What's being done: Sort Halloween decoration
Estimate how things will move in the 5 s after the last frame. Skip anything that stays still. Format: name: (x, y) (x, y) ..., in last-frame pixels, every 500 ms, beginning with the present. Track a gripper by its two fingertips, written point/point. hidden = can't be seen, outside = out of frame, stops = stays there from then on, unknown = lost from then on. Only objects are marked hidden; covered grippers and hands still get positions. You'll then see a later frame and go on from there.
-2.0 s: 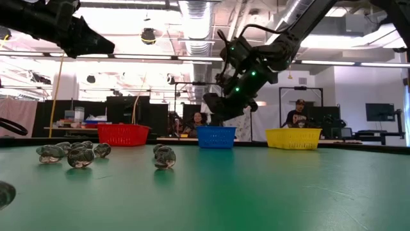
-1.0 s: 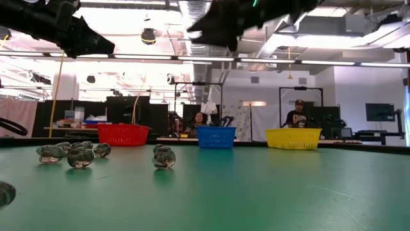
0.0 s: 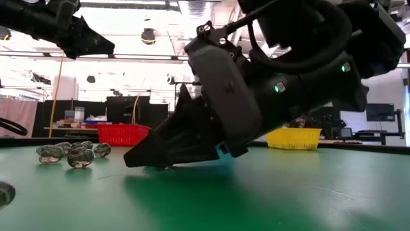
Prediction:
robot's right gripper: (132, 168)/(149, 168) (146, 184)/(154, 182) (149, 181)/(156, 180) (161, 113)/(167, 113) (177, 92)/(181, 91) (193, 99)/(197, 99) (212, 113)/(216, 113) (210, 112)/(218, 113) (172, 97)/(177, 102) (137, 136)/(146, 137) (145, 169)/(152, 168)

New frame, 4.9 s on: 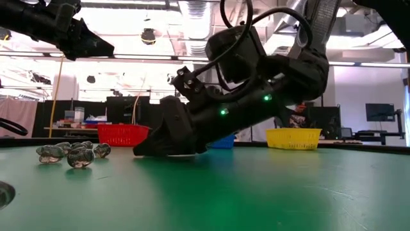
robot's right gripper: (143, 170)/(152, 169) (147, 166)/(153, 166) (152, 124)/(157, 125) (180, 92)/(184, 93) (205, 112)/(209, 112) (206, 114)/(214, 114) (188, 106)/(197, 108) (154, 68)/(161, 75) (102, 81)/(114, 87) (69, 105)/(84, 110) (80, 123)/(94, 125)

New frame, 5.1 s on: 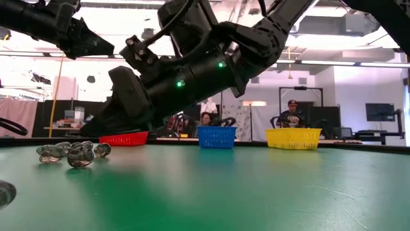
robot's right gripper: (83, 130)/(96, 131) (76, 156)/(92, 155) (84, 166)/(93, 165) (94, 142)/(102, 141) (165, 111)/(169, 110) (207, 113)/(211, 113) (216, 120)/(223, 120) (199, 101)/(207, 104) (158, 55)/(163, 62) (140, 26)/(147, 36) (68, 72)/(80, 78)

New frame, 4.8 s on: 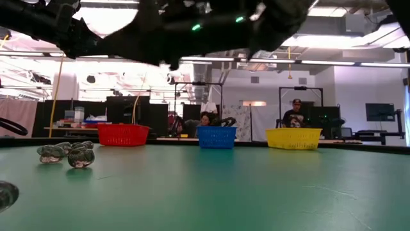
translucent gray skull: (78, 150) (78, 150) (78, 150) (78, 150) hidden hidden hidden hidden (177, 143) (199, 146) (202, 146)
robot's left gripper: (112, 53)/(114, 49) (112, 53)/(114, 50) (112, 53)/(114, 49) (112, 53)/(114, 49) (112, 53)/(114, 49) (112, 53)/(114, 50) (112, 55)/(113, 51) (111, 56)/(113, 52) (111, 58)/(112, 54) (110, 61)/(111, 57) (110, 59)/(112, 54)
robot's right gripper: (102, 46)/(112, 54) (46, 101)/(61, 104) (46, 119)/(65, 123) (52, 144)/(71, 146) (61, 153)/(74, 154) (63, 154)/(72, 155) (64, 149)/(73, 151) (106, 105)/(108, 106) (143, 118)/(144, 118) (218, 90)/(219, 90) (242, 104)/(243, 105)

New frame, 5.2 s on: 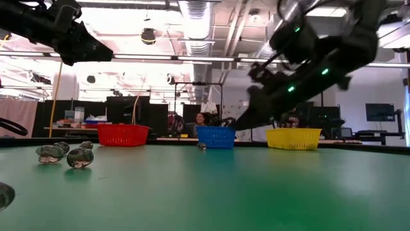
robot's right gripper: (232, 127)/(234, 127) (190, 136)/(203, 136) (194, 150)/(208, 149) (202, 154)/(207, 154) (197, 141)/(202, 141) (203, 102)/(208, 103) (217, 117)/(222, 118) (212, 116)/(222, 118) (190, 64)/(197, 71) (157, 27)/(162, 43) (55, 102)/(76, 109)

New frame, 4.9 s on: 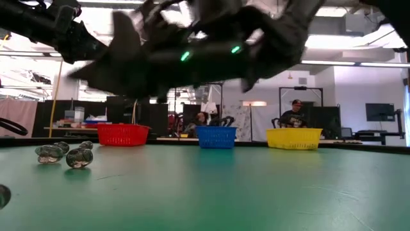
translucent gray skull: (80, 158) (80, 158) (80, 158) (80, 158) (69, 158) (51, 159) (45, 159) (53, 159) stops
robot's right gripper: (73, 73)/(91, 85) (21, 92)/(48, 104) (49, 129)/(72, 134) (74, 135)/(93, 140) (58, 111)/(79, 122) (44, 142)/(69, 146) (29, 158)/(51, 163) (31, 161)/(52, 167) (33, 177)/(60, 182) (30, 206)/(58, 205) (35, 229)/(60, 224)

